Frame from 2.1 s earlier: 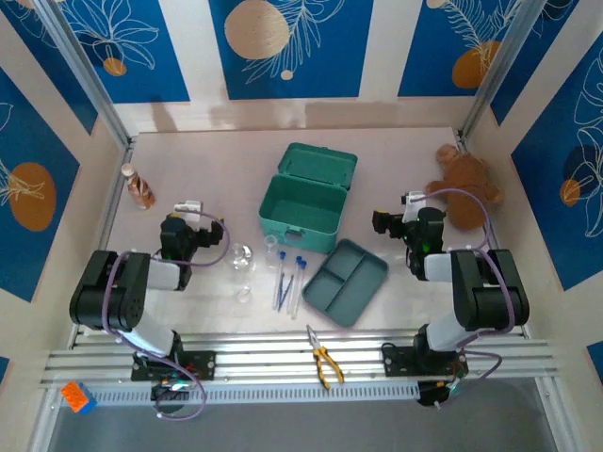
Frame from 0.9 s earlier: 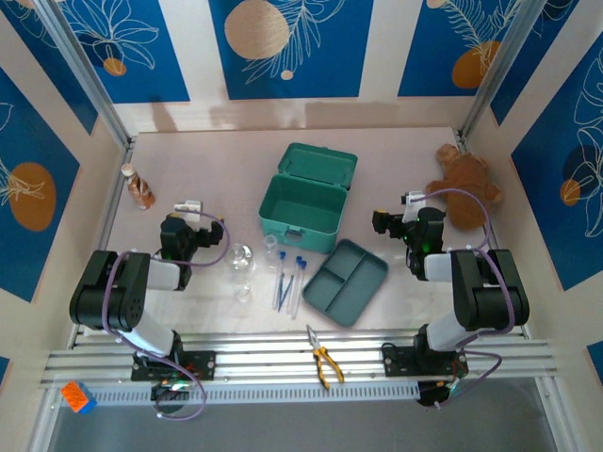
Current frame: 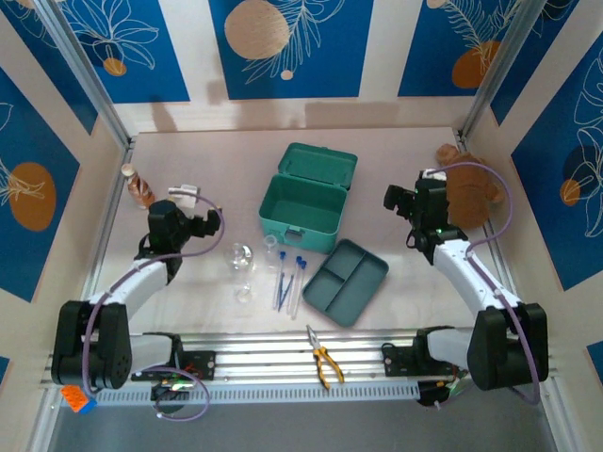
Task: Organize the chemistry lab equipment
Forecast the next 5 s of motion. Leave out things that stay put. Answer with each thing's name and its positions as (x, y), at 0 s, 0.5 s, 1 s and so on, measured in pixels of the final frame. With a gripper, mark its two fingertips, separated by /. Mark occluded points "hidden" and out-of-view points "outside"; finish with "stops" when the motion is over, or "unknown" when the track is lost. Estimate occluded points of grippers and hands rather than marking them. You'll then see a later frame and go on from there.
clear glass flask: (240, 257) (240, 257) (240, 257) (240, 257) (240, 257) (240, 257) (240, 257) (239, 256) (239, 255) (237, 248) (241, 236)
robot's left gripper: (181, 202)/(214, 207) (186, 210)/(217, 218) (196, 230)/(217, 239) (207, 236)/(220, 244) (223, 238)/(235, 247) (232, 239)/(242, 249) (233, 243)/(242, 251) (234, 244)/(240, 250) (235, 245)/(239, 249) (233, 249)/(237, 253) (234, 227)/(237, 230)
robot's right gripper: (396, 191)/(429, 200) (379, 203)/(414, 211) (351, 227)/(378, 227) (330, 247)/(354, 245) (323, 253)/(347, 251) stops

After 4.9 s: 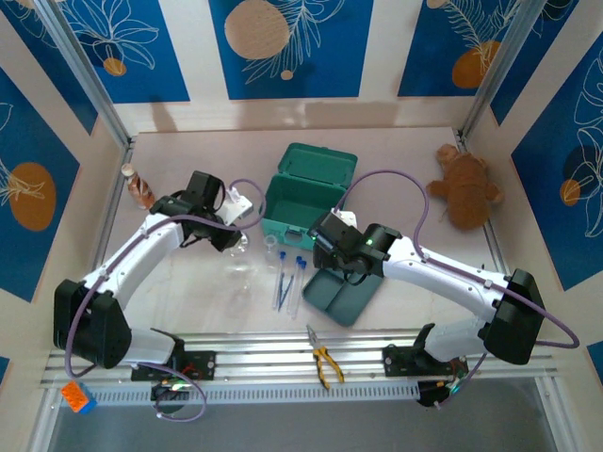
clear glass flask: (236, 241) (258, 218) (279, 194) (285, 192) (286, 197) (287, 200) stops
robot's left gripper: (233, 234)/(237, 237) (242, 185)/(245, 189) (276, 178)/(280, 182) (285, 186)/(288, 189) (287, 190)/(290, 194) (287, 193)/(290, 196) (286, 192)/(291, 198) (285, 189)/(291, 195) (270, 187)/(278, 196) (251, 221)/(262, 233) (255, 237)/(265, 249)
robot's right gripper: (323, 254)/(345, 254) (324, 252)/(346, 252) (332, 248)/(354, 249) (339, 252)/(362, 254) (344, 254)/(367, 257) (345, 255)/(369, 258) (347, 255)/(372, 258) (346, 254)/(373, 258) (340, 253)/(367, 256) (327, 247)/(354, 249) (325, 247)/(351, 249)

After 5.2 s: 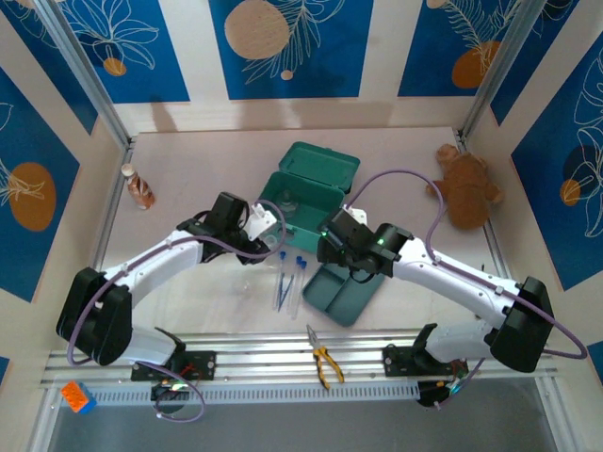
translucent plastic measuring cylinder: (271, 250) (271, 250) (271, 250) (271, 250) (271, 250) (270, 244) (269, 226) (267, 208) (279, 200) (295, 203) (306, 209)
robot's left gripper: (258, 238)/(267, 250) (263, 239)/(272, 251) (267, 240)/(276, 250) (269, 238)/(277, 248) (271, 239)/(277, 246) (267, 238)/(272, 244) (251, 240)/(257, 246) (258, 201)/(264, 207) (276, 190)/(282, 195) (302, 198)/(307, 204) (308, 199)/(313, 204)
robot's right gripper: (327, 249)/(353, 251) (329, 251)/(355, 254) (331, 253)/(357, 256) (332, 254)/(357, 257) (332, 254)/(357, 257) (331, 254)/(357, 257) (329, 254)/(355, 257) (327, 251)/(353, 253) (333, 252)/(359, 255) (340, 254)/(366, 258) (343, 257)/(369, 261)

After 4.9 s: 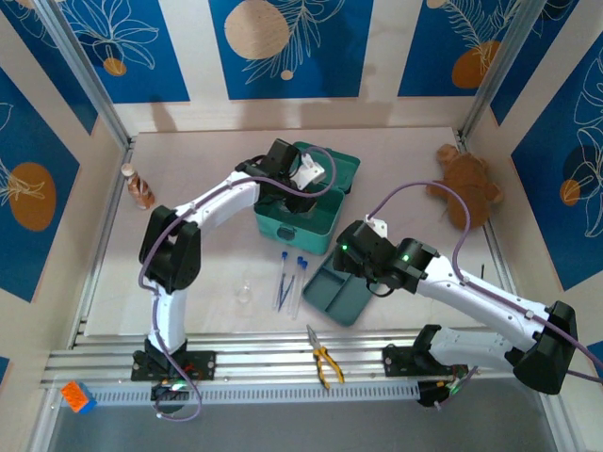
robot's left gripper: (308, 199)/(312, 204) (310, 198)/(315, 203) (308, 198)/(314, 205) (307, 196)/(314, 204) (304, 190)/(312, 199) (304, 187)/(312, 195) (298, 194)/(305, 203) (252, 217)/(261, 228) (233, 255)/(241, 272) (236, 265)/(242, 283) (233, 267)/(242, 285)
robot's right gripper: (343, 256)/(368, 261) (345, 257)/(371, 262) (346, 258)/(371, 262) (346, 258)/(371, 262) (341, 255)/(368, 259) (335, 252)/(361, 255) (337, 250)/(364, 253) (326, 241)/(352, 243) (318, 242)/(344, 244) (317, 242)/(344, 243) (323, 244)/(349, 246)

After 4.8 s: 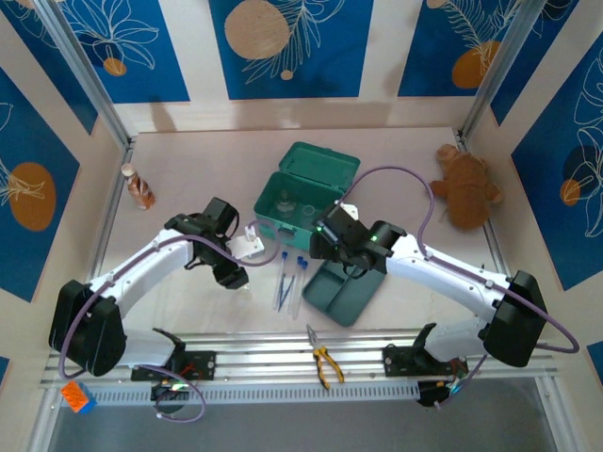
robot's left gripper: (235, 263)/(243, 280) (233, 274)/(241, 293) (239, 281)/(246, 300) (241, 279)/(248, 298) (236, 272)/(244, 291) (207, 257)/(221, 269) (191, 256)/(207, 263) (184, 253)/(201, 258) (183, 249)/(200, 255) stops
robot's right gripper: (319, 244)/(345, 246) (322, 242)/(348, 245) (324, 244)/(349, 247) (328, 248)/(354, 251) (309, 256)/(335, 255) (246, 281)/(270, 272) (232, 289)/(254, 278) (237, 289)/(259, 278) (237, 290)/(256, 279) stops

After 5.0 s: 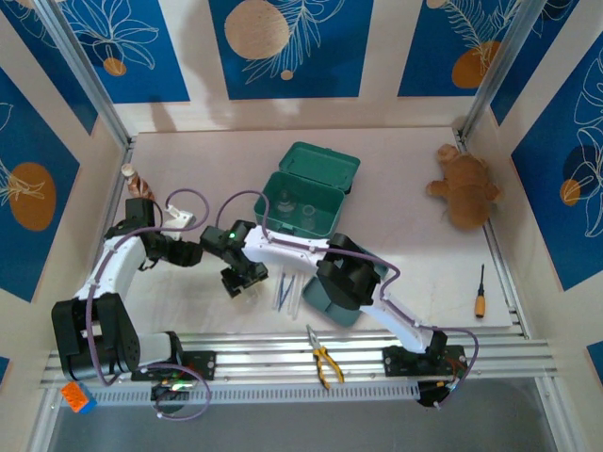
small glass beaker: (252, 293) (252, 292) (244, 281) hidden (208, 253) (210, 265) (213, 275) (217, 278) (221, 280) (225, 281) (226, 282)
robot's left gripper: (182, 248)/(199, 254) (182, 250)/(199, 256) (181, 249)/(198, 254) (179, 249)/(197, 252) (181, 249)/(199, 252) (182, 248)/(199, 250) (183, 250)/(200, 252) (184, 250)/(201, 252) (178, 243)/(197, 247) (173, 249)/(193, 256) (163, 250)/(185, 253)
robot's right gripper: (239, 292)/(255, 282) (241, 293)/(255, 284) (239, 277)/(254, 268) (228, 266)/(243, 258) (211, 258)/(227, 250) (209, 265)/(224, 255) (209, 271)/(225, 260) (211, 279)/(229, 265) (210, 276)/(234, 259) (230, 264)/(254, 248) (220, 288)/(239, 266)

